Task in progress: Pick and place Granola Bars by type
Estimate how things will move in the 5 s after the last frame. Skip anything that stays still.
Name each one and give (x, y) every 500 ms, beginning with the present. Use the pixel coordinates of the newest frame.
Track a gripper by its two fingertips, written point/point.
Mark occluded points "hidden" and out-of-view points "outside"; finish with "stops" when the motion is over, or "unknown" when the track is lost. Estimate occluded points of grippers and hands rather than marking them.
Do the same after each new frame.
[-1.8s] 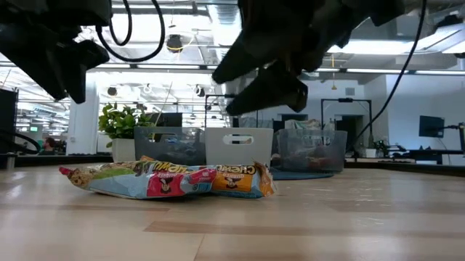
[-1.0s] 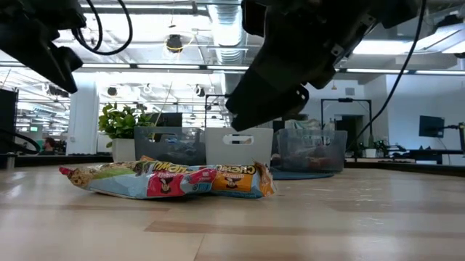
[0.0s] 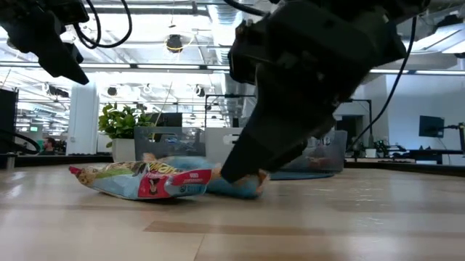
orange and blue granola bar: (208, 175) (200, 174) (200, 137) (208, 94) (240, 117) hidden hidden hidden hidden hidden hidden
red and blue granola bar: (141, 181) (141, 181) (141, 181) (141, 181) (141, 181) (141, 181) (141, 181) (143, 181) (144, 182) (252, 174) (273, 173)
robot's left gripper: (87, 82)/(79, 72) (88, 82)/(81, 72) (89, 82)/(82, 73) (91, 82)/(85, 74) (94, 81)/(89, 72) (95, 81)/(91, 72) (100, 70)/(89, 58) (127, 117)/(108, 106) (150, 178)/(123, 175) (249, 171)/(252, 175) (304, 130)/(305, 129)
robot's right gripper: (229, 179)/(233, 187) (222, 179)/(231, 187) (217, 158)/(221, 161) (230, 87)/(233, 89) (243, 114)/(247, 116) (235, 101)/(247, 109) (241, 40)/(248, 51) (303, 31)/(302, 40) (350, 30)/(346, 36) (388, 24)/(380, 31) (439, 34)/(428, 41)

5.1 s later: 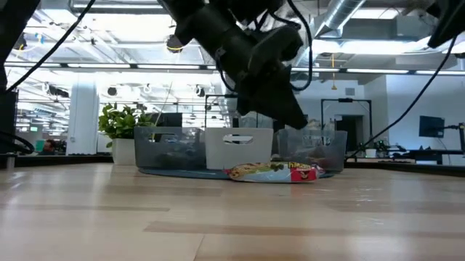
red and blue granola bar: (274, 173) (274, 173) (274, 173) (274, 173) (274, 173) (275, 153) (283, 121) (319, 100) (309, 126) (303, 144) (302, 148)
robot's left gripper: (305, 126)/(306, 125) (283, 83)/(284, 80) (229, 64)/(229, 60) (170, 38)/(170, 32) (141, 28)/(141, 22) (130, 38)/(129, 32) (130, 38)/(130, 32) (127, 45)/(126, 39) (126, 44)/(126, 39) (132, 32)/(131, 26) (141, 9)/(140, 5)
robot's right gripper: (444, 39)/(433, 45) (384, 44)/(375, 54) (309, 77)/(302, 85) (274, 122)/(269, 130) (261, 176)/(259, 179) (261, 177)/(260, 177) (265, 116)/(265, 118) (307, 101)/(309, 102) (299, 126)/(303, 127) (281, 98)/(293, 103) (285, 26)/(289, 38)

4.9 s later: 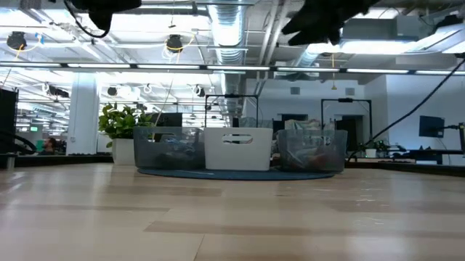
robot's left gripper: (142, 2)/outside (121, 12)/(119, 8) (117, 32)/(115, 27) (119, 40)/(117, 36) (122, 37)/(121, 34) (123, 61)/(121, 56) (124, 63)/(123, 59) (124, 62)/(122, 60) (122, 60)/(120, 58) stops
robot's right gripper: (280, 35)/(286, 44) (309, 8)/(307, 27) (339, 17)/(334, 36) (353, 34)/(348, 54) (357, 32)/(352, 51) (368, 49)/(360, 68) (367, 54)/(360, 73) (375, 56)/(362, 66) (372, 63)/(359, 69) stops

